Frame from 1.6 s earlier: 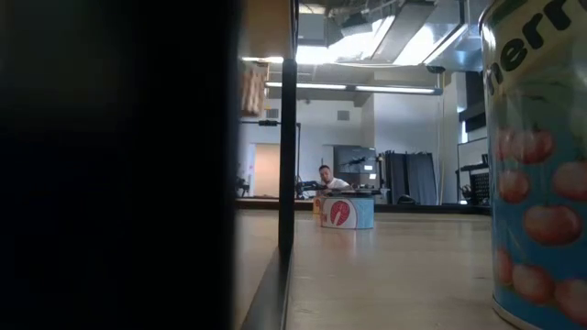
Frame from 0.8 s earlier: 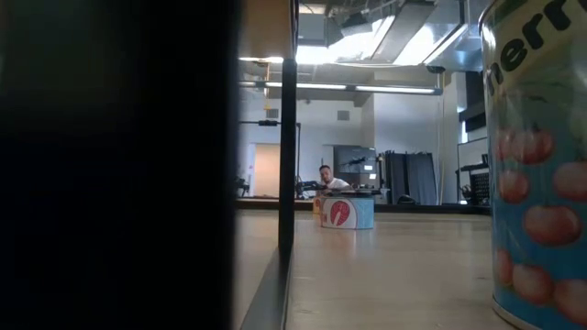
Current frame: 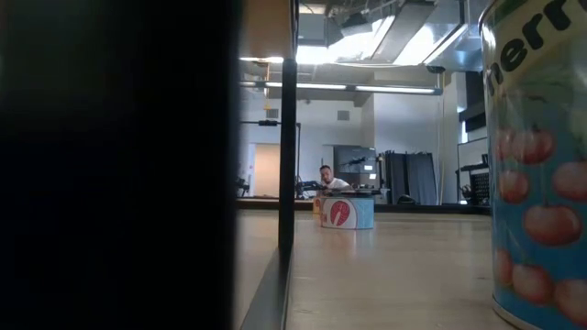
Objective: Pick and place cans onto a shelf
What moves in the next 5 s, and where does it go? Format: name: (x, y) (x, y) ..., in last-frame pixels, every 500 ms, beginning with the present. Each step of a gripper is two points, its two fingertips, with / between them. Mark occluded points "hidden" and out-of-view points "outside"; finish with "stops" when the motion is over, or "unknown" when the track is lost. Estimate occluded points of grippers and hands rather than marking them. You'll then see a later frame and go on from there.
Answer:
robot's left gripper: outside outside outside outside outside outside (178, 2)/(180, 2) (175, 7)/(177, 7) stops
robot's right gripper: outside outside outside outside outside (368, 3)/(368, 7) (330, 102)/(330, 104) (329, 157)/(327, 157) (331, 185)/(329, 185) (334, 189)/(332, 189) (331, 198)/(330, 198)

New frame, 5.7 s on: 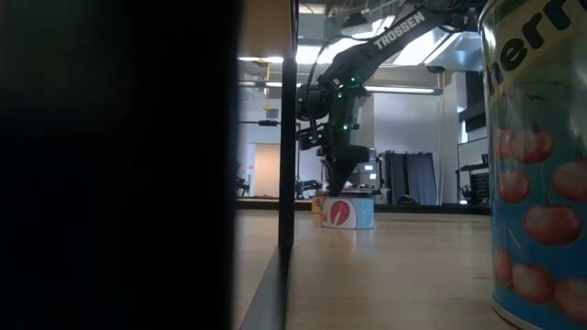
robot's right gripper: (334, 197)/(333, 197) (331, 198)/(329, 197) (329, 198)/(328, 197) (330, 198)/(329, 198) (337, 195)/(335, 195) (336, 196)/(335, 195) (337, 198)/(335, 197) (336, 198)/(335, 197) (335, 197)/(333, 197) (339, 196)/(337, 196) (343, 188)/(340, 188)

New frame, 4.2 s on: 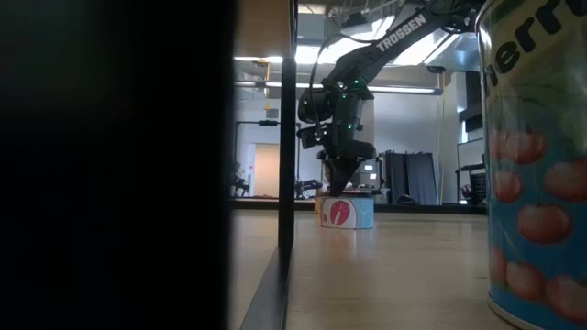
robot's right gripper: (336, 198)/(334, 197) (341, 189)/(338, 189) (343, 190)/(341, 190) (349, 199)/(346, 199) (345, 195)/(342, 195) (340, 192)/(338, 192) (337, 192)/(334, 192) (336, 192)/(334, 192) (333, 191)/(331, 191) (334, 193)/(333, 193) (337, 197)/(335, 197)

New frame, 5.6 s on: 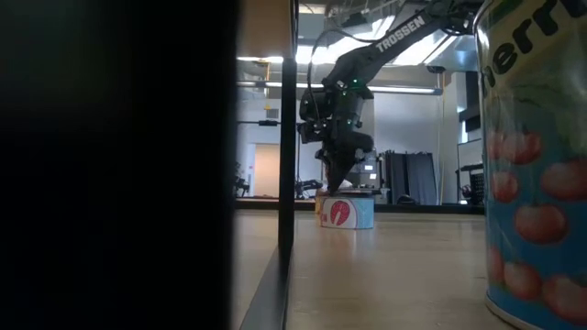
robot's right gripper: (332, 192)/(331, 192) (336, 195)/(334, 195) (335, 195)/(335, 195) (336, 195)/(334, 196) (336, 195)/(334, 195) (333, 192)/(332, 192) (346, 183)/(346, 183) (344, 164)/(344, 164) (346, 192)/(346, 192) (340, 193)/(340, 193) (333, 151)/(333, 151)

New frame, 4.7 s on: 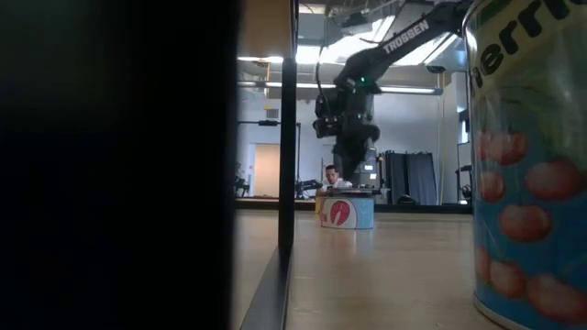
tall blue cherries can: (545, 160) (545, 160) (545, 160) (568, 160) (567, 160) (566, 160) (559, 160) (575, 160) stops
robot's right gripper: (344, 182)/(344, 182) (334, 152)/(334, 152) (336, 192)/(336, 192) (336, 195)/(335, 195) (338, 197)/(336, 198) (336, 199)/(333, 199) (334, 199)/(334, 199) (339, 194)/(338, 194) (316, 172)/(316, 172) (324, 172)/(322, 172) (353, 178)/(348, 182)

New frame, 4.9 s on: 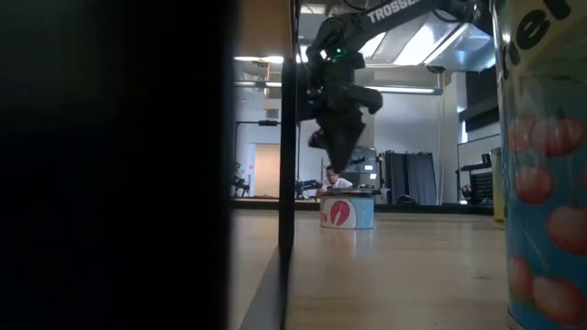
small yellow can: hidden (348, 202) (346, 205) hidden hidden hidden (329, 146) (307, 92) hidden hidden hidden
robot's left gripper: (177, 6)/(179, 5) (177, 5)/(179, 5) (177, 5)/(179, 5) (177, 5)/(179, 5) (177, 6)/(179, 5) (177, 6)/(179, 5) (175, 7)/(177, 6) outside outside outside outside
robot's right gripper: (341, 169)/(337, 173) (379, 200)/(373, 204) (366, 187)/(361, 190) (354, 189)/(350, 192) (354, 200)/(351, 202) (344, 204)/(344, 205) (326, 143)/(325, 143) (295, 61)/(295, 61) outside outside outside

